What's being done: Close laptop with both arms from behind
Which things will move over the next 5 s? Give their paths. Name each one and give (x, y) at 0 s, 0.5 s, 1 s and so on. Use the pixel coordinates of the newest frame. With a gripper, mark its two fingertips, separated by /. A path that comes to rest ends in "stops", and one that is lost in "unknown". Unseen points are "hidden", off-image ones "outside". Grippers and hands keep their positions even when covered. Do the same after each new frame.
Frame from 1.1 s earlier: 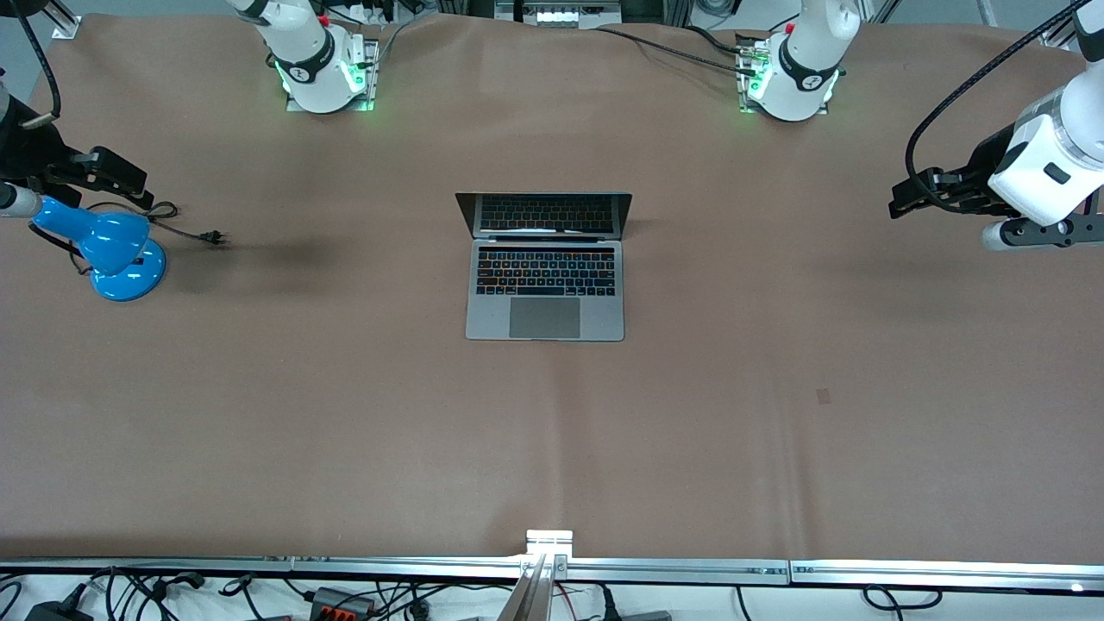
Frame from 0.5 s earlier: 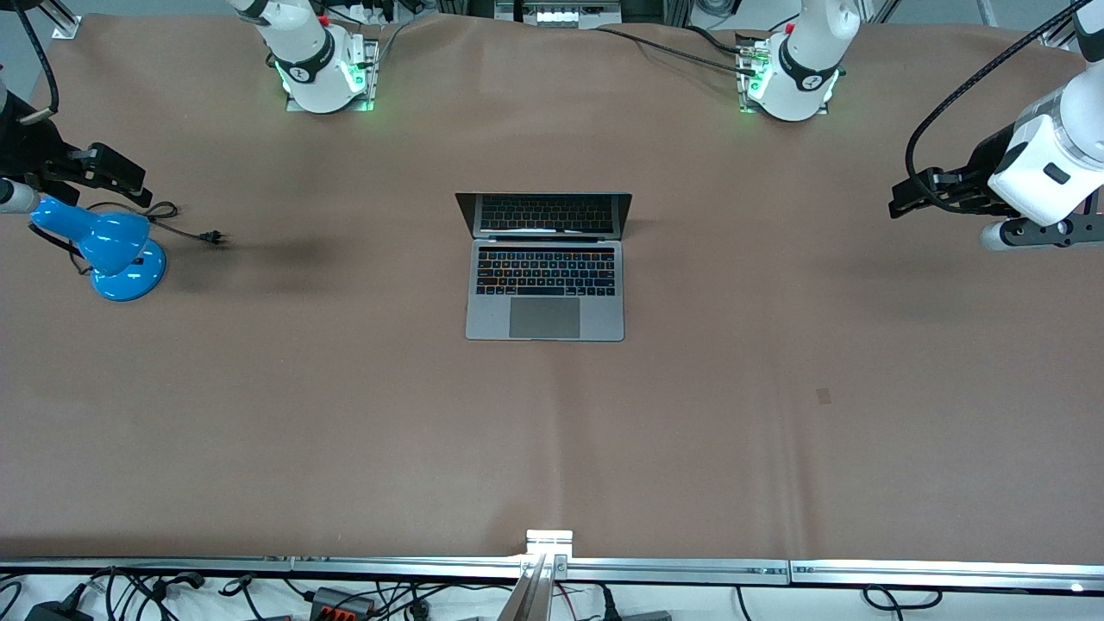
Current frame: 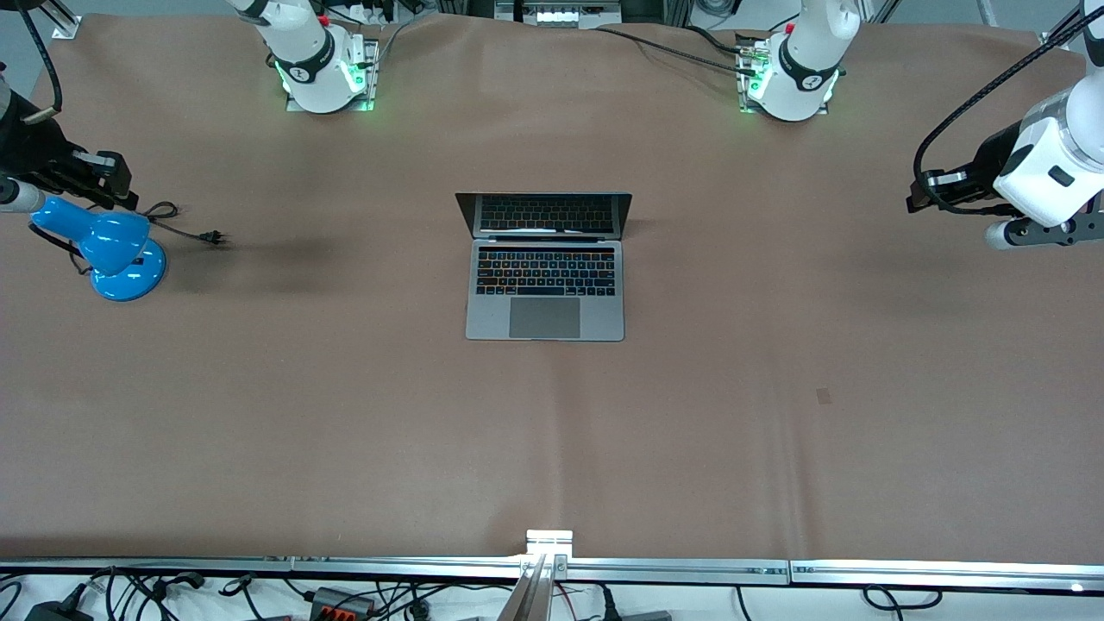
silver laptop: (545, 266) (545, 266) (545, 266) (545, 266) (545, 266) (545, 266) (545, 266) (545, 280) (545, 289) stops
robot's left gripper: (908, 207)/(939, 204) (918, 188)/(919, 188) (880, 180)/(880, 180) (725, 186)/(726, 186) (666, 170)/(666, 170) (630, 169)/(630, 169) (610, 182)/(611, 182) (603, 218)/(603, 218) (603, 257)/(603, 257) (610, 292)/(611, 292) (604, 311)/(605, 311)
robot's right gripper: (112, 204)/(135, 204) (138, 193)/(139, 193) (251, 199)/(252, 199) (353, 180)/(354, 180) (428, 169)/(429, 169) (472, 157)/(472, 157) (483, 185)/(483, 185) (484, 211)/(484, 210) (484, 241)/(484, 241) (485, 276)/(486, 276) (485, 296)/(485, 296)

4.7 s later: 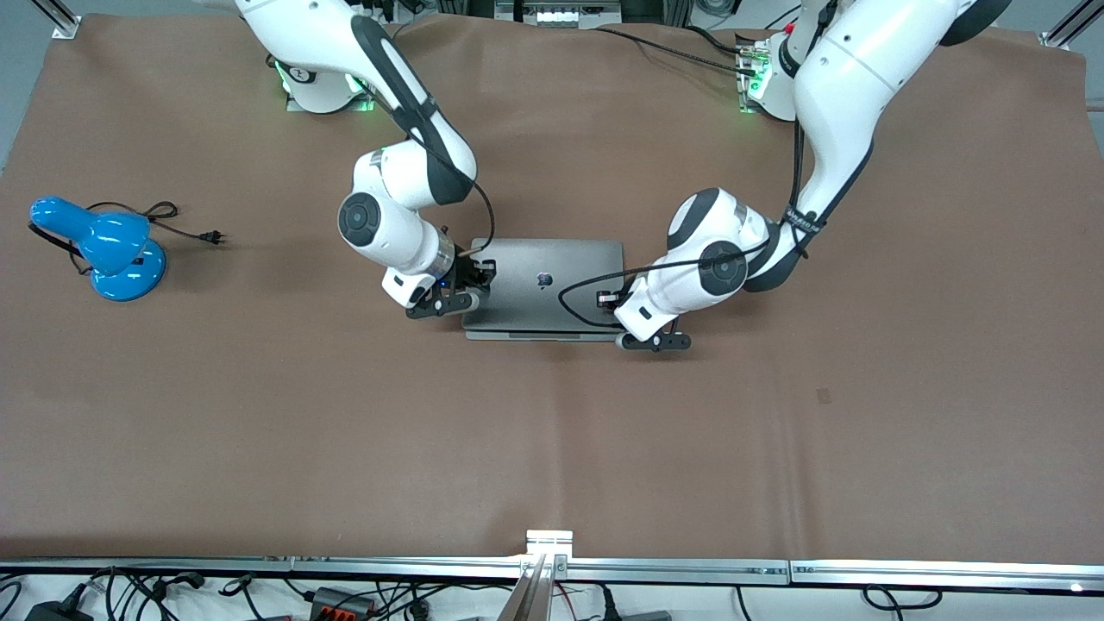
robot's left gripper: (609, 307)/(610, 307) (602, 314)/(602, 314) (601, 316)/(602, 316) (618, 318)/(618, 318) (733, 297)/(733, 296) (895, 220)/(920, 218) (875, 208)/(939, 206) (887, 203)/(952, 205) stops
robot's right gripper: (485, 287)/(485, 287) (485, 298)/(486, 298) (487, 301)/(487, 301) (460, 316)/(460, 316) (371, 303)/(372, 303) (285, 291)/(314, 286) (208, 302)/(271, 296) (110, 305)/(176, 304) (55, 291)/(125, 292) (71, 251)/(141, 252) (82, 212)/(150, 213)

